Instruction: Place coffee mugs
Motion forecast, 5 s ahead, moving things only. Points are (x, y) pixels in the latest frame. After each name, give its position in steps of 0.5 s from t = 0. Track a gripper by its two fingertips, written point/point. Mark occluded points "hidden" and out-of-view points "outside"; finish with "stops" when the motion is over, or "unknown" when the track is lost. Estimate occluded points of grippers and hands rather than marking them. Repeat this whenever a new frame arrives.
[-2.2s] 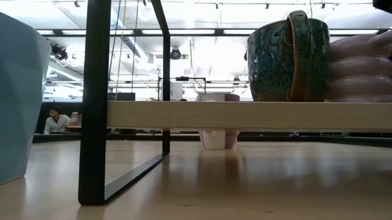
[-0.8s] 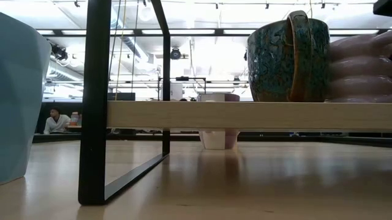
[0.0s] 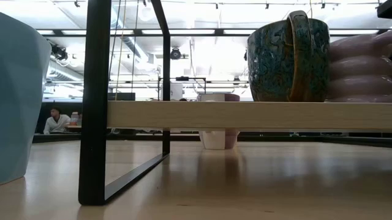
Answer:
robot's right gripper: outside outside outside outside outside outside outside outside outside (305, 30)/(303, 35) (243, 52)/(246, 55)

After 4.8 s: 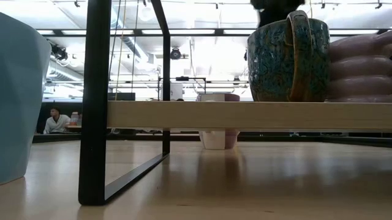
yellow faceted mug: hidden hidden hidden hidden hidden hidden (230, 12) hidden (389, 9) (388, 14) (385, 23)
robot's left gripper: outside (144, 13)/(141, 7) (137, 55)/(134, 51) (140, 56)/(137, 52) stops
robot's right gripper: (256, 42)/(258, 45) (240, 75)/(244, 77) (231, 101)/(236, 102) (231, 112)/(236, 113) (232, 116)/(233, 117) (230, 70)/(231, 70) outside outside outside outside outside

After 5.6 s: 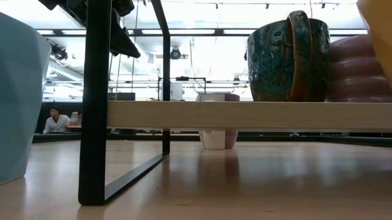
yellow faceted mug: (383, 34) (381, 37) (377, 47) (379, 49) stops
robot's left gripper: (140, 57)/(137, 52) (140, 57)/(137, 52) (140, 57)/(137, 52) (140, 57)/(137, 52) (140, 57)/(137, 52) (140, 57)/(137, 52) (140, 57)/(137, 52) (140, 57)/(137, 52) (139, 57)/(137, 52) (152, 44)/(152, 36) (188, 26)/(190, 17)

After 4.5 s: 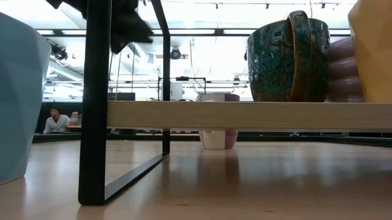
purple and white mug: (218, 120) (218, 120) (218, 120) (218, 120) (217, 120) (215, 120) (215, 105) (213, 76) (209, 50) (202, 62) (205, 65)
robot's left gripper: (152, 44)/(152, 36) (188, 26)/(190, 17) (203, 72)/(208, 66) (204, 94)/(209, 90) (204, 107)/(210, 103) (203, 115)/(209, 112) (204, 112)/(205, 111) (207, 69)/(208, 68) (200, 59)/(201, 58) (192, 70)/(194, 69) (197, 76)/(198, 75)
robot's right gripper: outside outside outside/(315, 3) (314, 11)/(311, 16) (311, 6)/(308, 12) (310, 4)/(307, 11) (310, 4)/(307, 11) (310, 4)/(307, 11) (310, 4)/(307, 11) (308, 1)/(305, 8) (308, 1)/(305, 8)

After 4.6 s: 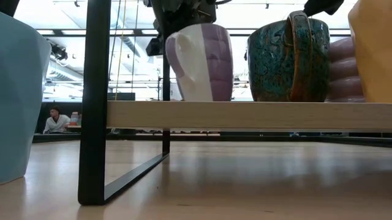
purple and white mug: (201, 65) (206, 65) (211, 65) (214, 64) (214, 64) (212, 68) (216, 67) stops
robot's left gripper: (192, 73)/(193, 72) (197, 76)/(198, 74) (198, 75)/(199, 73) (202, 76)/(204, 74) (205, 73)/(206, 72) (204, 74)/(208, 69) (202, 74)/(208, 67) (202, 59)/(208, 51) (148, 26)/(149, 18) (82, 22)/(80, 14) outside

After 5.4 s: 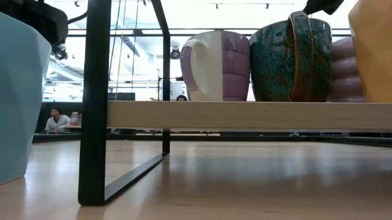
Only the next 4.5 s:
robot's left gripper: outside outside outside outside outside outside outside outside outside (11, 54)/(10, 52)

